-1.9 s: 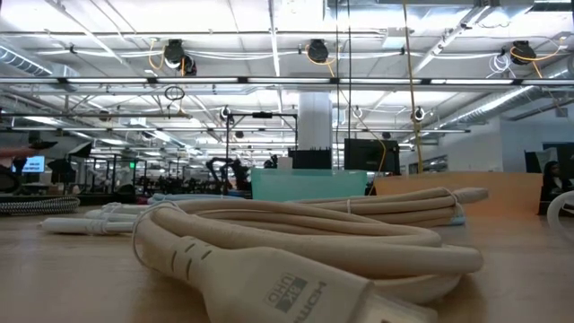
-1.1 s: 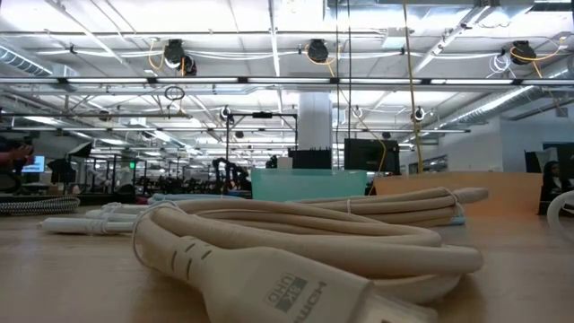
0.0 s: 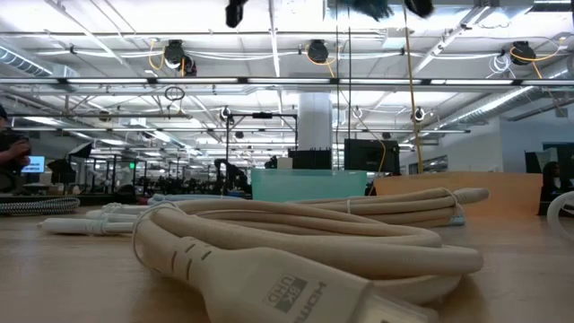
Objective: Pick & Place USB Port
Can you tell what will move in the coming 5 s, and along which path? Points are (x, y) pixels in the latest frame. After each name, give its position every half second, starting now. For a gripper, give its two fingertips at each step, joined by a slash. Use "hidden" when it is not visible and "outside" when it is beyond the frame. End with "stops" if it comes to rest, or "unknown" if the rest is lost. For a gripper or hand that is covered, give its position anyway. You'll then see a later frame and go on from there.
dark teal coiled cable: (366, 4) (424, 111) (457, 138) (476, 154) hidden hidden hidden hidden hidden hidden hidden
robot's right gripper: (356, 12)/(357, 13) (419, 114)/(420, 114) (474, 151)/(475, 151) (471, 155)/(472, 155) (478, 170)/(478, 169) (503, 186)/(504, 186) (497, 187)/(501, 182) (461, 167)/(470, 162) (370, 73)/(375, 81) outside/(366, 13) (423, 70)/(424, 83)

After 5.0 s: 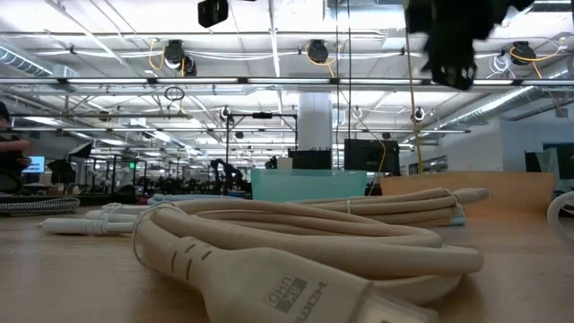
light blue coiled cable: (414, 214) (414, 214) (414, 214) (414, 214) (410, 207) (401, 195) (371, 147) (339, 96) (314, 80) (306, 133) (305, 161)
orange plastic bin: (467, 194) (467, 194) (467, 194) (467, 194) (466, 191) (463, 186) (459, 188) (455, 191) stops
beige coiled HDMI cable: (305, 258) (305, 258) (305, 258) (305, 258) (298, 260) (286, 262) (267, 263) (246, 265) (233, 266) stops
robot's left gripper: outside outside outside outside outside outside outside outside outside (227, 1)/outside (205, 6)/outside
robot's right gripper: (421, 56)/(421, 71) (400, 163)/(405, 169) (400, 191)/(404, 190) (393, 194)/(400, 196) (412, 217)/(419, 218) (428, 223)/(430, 224) (415, 172)/(417, 174) (384, 122)/(386, 125) (314, 97)/(316, 99) (312, 153)/(314, 153) (324, 160)/(326, 160)

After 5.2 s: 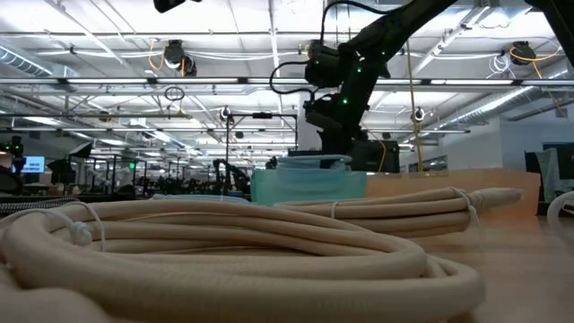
robot's left gripper: (201, 1)/outside (201, 5)/outside (198, 7)/outside (198, 7)/outside (199, 10)/outside (189, 74)/(191, 66) (246, 116)/(249, 109) (279, 161)/(279, 161) (280, 180)/(280, 180) (270, 199)/(270, 199) (262, 204)/(262, 204)
robot's right gripper: (326, 168)/(327, 168) (319, 169)/(320, 169) (317, 169)/(319, 169) (311, 166)/(315, 167) (313, 168)/(317, 169) (315, 166)/(315, 166) (319, 124)/(320, 124) (333, 129)/(333, 129) (339, 160)/(339, 160) (325, 159)/(325, 159) (322, 159)/(322, 159)

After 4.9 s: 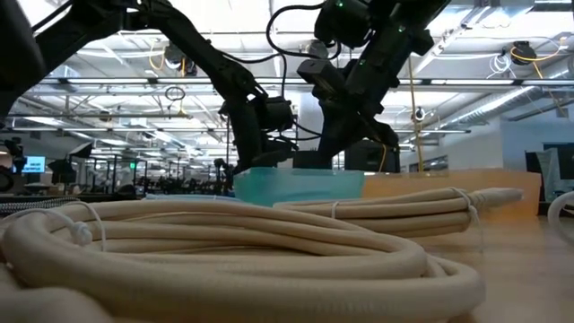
robot's left gripper: (265, 203)/(265, 203) (255, 205)/(255, 205) (252, 206)/(252, 206) (251, 206)/(251, 206) (253, 206)/(253, 206) (251, 204)/(251, 204) (263, 182)/(263, 182) (255, 181)/(255, 181) (252, 183)/(252, 183) (254, 198)/(254, 198) (264, 201)/(264, 201)
robot's right gripper: (322, 158)/(322, 158) (322, 159)/(322, 159) (322, 159)/(322, 159) (337, 164)/(337, 164) (334, 201)/(334, 201) (327, 197)/(327, 197) (315, 189)/(315, 189) (318, 191)/(318, 191) (316, 167)/(316, 167) (323, 116)/(323, 116) (327, 121)/(327, 121)

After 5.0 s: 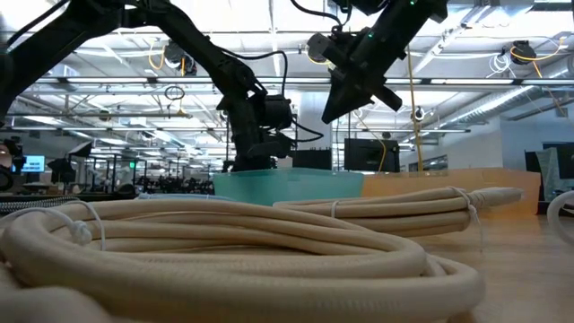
robot's left gripper: (264, 201)/(264, 201) (270, 200)/(270, 200) (279, 196)/(279, 196) (274, 185)/(274, 185) (246, 134)/(246, 134) (211, 68)/(211, 68) (179, 108)/(179, 108) (246, 110)/(248, 109) (235, 107)/(243, 85) (200, 154)/(201, 143) (190, 197)/(187, 194)
robot's right gripper: (327, 121)/(327, 121) (329, 121)/(329, 121) (329, 120)/(329, 120) (329, 120)/(329, 120) (322, 104)/(322, 104) (336, 40)/(336, 40) (362, 29)/(362, 29) (366, 30)/(366, 30) stops

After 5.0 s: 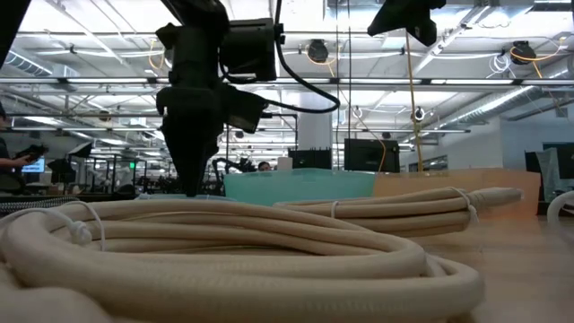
light blue coiled cable: (187, 203) (187, 203) (187, 203) (187, 203) (203, 162) (230, 113) (253, 135) (260, 144) (267, 153) (271, 158) hidden
teal plastic bin: (299, 190) (299, 190) (299, 190) (299, 190) (299, 190) (299, 190) (299, 190) (299, 190) (299, 190) (294, 190) (281, 190)
robot's left gripper: (190, 197)/(187, 194) (196, 196)/(196, 194) (195, 196)/(194, 194) (181, 217)/(182, 215) (188, 213)/(189, 213) (257, 97)/(260, 95) (280, 126)/(282, 124) (287, 152)/(290, 151) (301, 141)/(303, 139) (304, 147)/(306, 145) (289, 167)/(292, 165)
robot's right gripper: (369, 31)/(369, 31) (370, 33)/(370, 33) (371, 33)/(371, 33) (371, 33)/(371, 33) (370, 33)/(370, 33) (368, 30)/(368, 30) (361, 29)/(361, 29) (360, 27)/(360, 27) (359, 25)/(359, 25) (361, 27)/(361, 27) (365, 23)/(365, 23)

